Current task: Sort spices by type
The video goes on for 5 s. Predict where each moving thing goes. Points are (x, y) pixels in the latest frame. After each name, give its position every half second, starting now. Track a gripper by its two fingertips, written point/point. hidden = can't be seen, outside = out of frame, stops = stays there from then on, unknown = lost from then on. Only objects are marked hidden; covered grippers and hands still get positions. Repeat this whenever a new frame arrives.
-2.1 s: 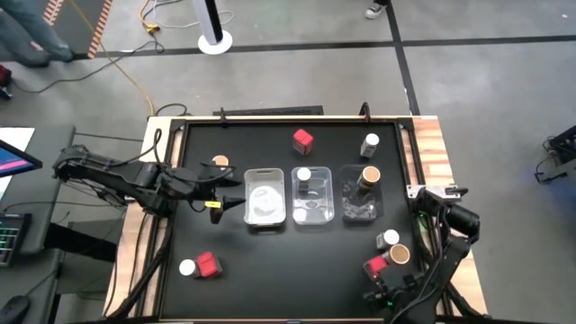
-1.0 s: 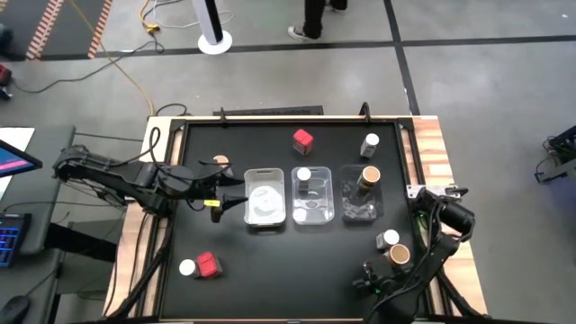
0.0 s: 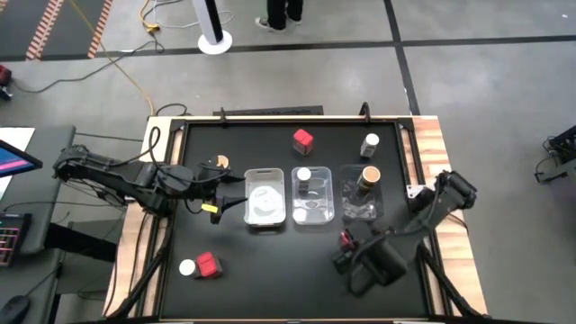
red-capped spice tin: (347, 238) hidden (304, 167) (303, 167) (300, 168) (300, 168) (300, 168) (300, 168) (298, 164) (282, 163) (264, 164)
robot's left gripper: (246, 180)/(248, 198) (240, 164)/(243, 182) (259, 169)/(263, 187) (284, 155)/(288, 173) (298, 155)/(301, 173) (299, 159)/(302, 177) (300, 160)/(303, 173) (300, 160)/(303, 173) (296, 157)/(299, 170) (279, 149)/(283, 163) (260, 155)/(263, 168)
robot's right gripper: (346, 243)/(360, 235) (317, 194)/(328, 181) (311, 164)/(316, 148) (305, 180)/(304, 163) (304, 176)/(303, 160) (304, 176)/(302, 160) (304, 177)/(302, 161) (304, 176)/(303, 158) (311, 172)/(311, 152) (343, 173)/(345, 153) (349, 170)/(354, 150)

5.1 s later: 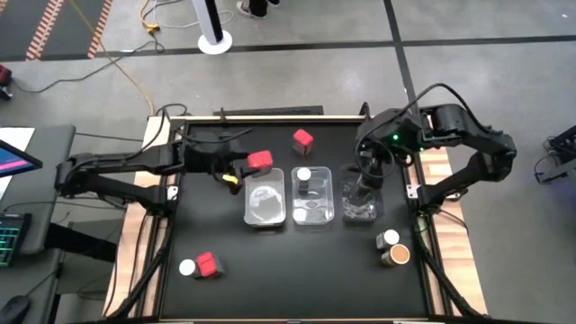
red-capped spice tin: (260, 164) (263, 177) (267, 185) (269, 183) (266, 179) (265, 182) stops
robot's left gripper: (257, 157)/(260, 170) (261, 172)/(262, 184) (267, 179)/(267, 191) (269, 176)/(269, 188) (266, 173)/(266, 184) (264, 176)/(264, 187) stops

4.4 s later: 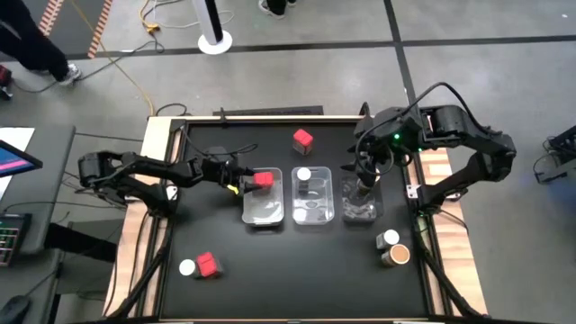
robot's left gripper: (263, 176)/(264, 187) (263, 176)/(264, 188) (263, 175)/(263, 189) (268, 170)/(268, 185) (271, 161)/(271, 176) (257, 152)/(258, 167) (241, 151)/(244, 165) stops
robot's right gripper: (341, 167)/(348, 150) (341, 167)/(348, 150) (341, 167)/(348, 150) (341, 167)/(348, 150) (342, 167)/(348, 150) (337, 170)/(345, 153) (339, 159)/(352, 144) (352, 142)/(370, 135) (364, 162)/(382, 160) (369, 172)/(388, 171) (369, 139)/(386, 140)

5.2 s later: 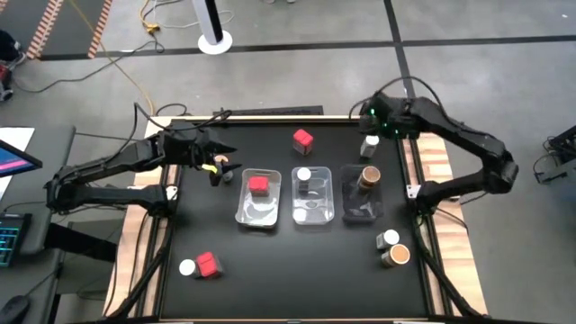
white-capped spice jar: (369, 146) (369, 146) (369, 146) (369, 146) (369, 145) (370, 137) (364, 124) (349, 128) (336, 152) (324, 169) (321, 175)
robot's right gripper: (370, 130)/(388, 132) (364, 134)/(381, 135) (364, 139)/(380, 139) (361, 147)/(377, 146) (363, 147)/(375, 146) (365, 138)/(377, 138) (365, 126)/(376, 125) (348, 121)/(356, 113) (339, 158)/(340, 146) (328, 180)/(327, 167) (321, 182)/(321, 170)

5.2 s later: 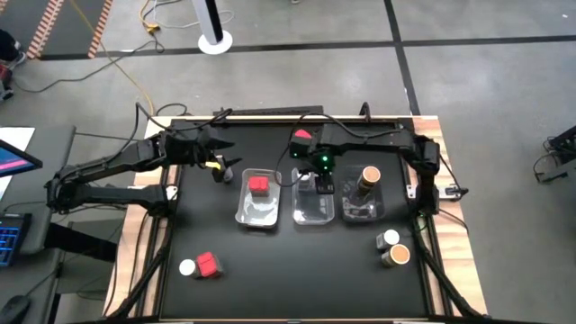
robot's right gripper: (322, 183)/(322, 171) (320, 184)/(320, 172) (322, 185)/(321, 174) (320, 186)/(319, 174) (319, 186)/(318, 174) (319, 186)/(318, 174) (319, 186)/(318, 173) (323, 186)/(321, 171) (325, 164)/(331, 149) (339, 155)/(347, 139) (343, 160)/(353, 147)

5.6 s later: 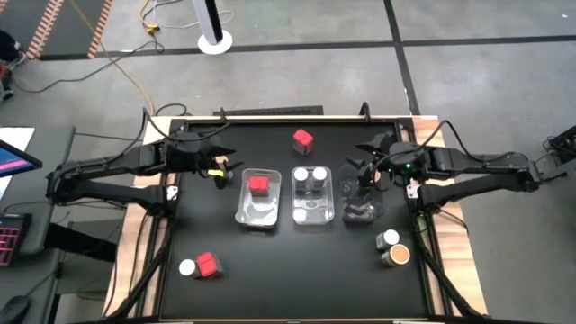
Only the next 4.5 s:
robot's left gripper: (238, 152)/(243, 162) (238, 157)/(243, 168) (250, 162)/(255, 174) (241, 171)/(248, 179) (240, 179)/(249, 183) (230, 200)/(239, 203) (205, 225)/(216, 225) (199, 239)/(211, 239) (204, 249)/(210, 259) (189, 250)/(183, 262)

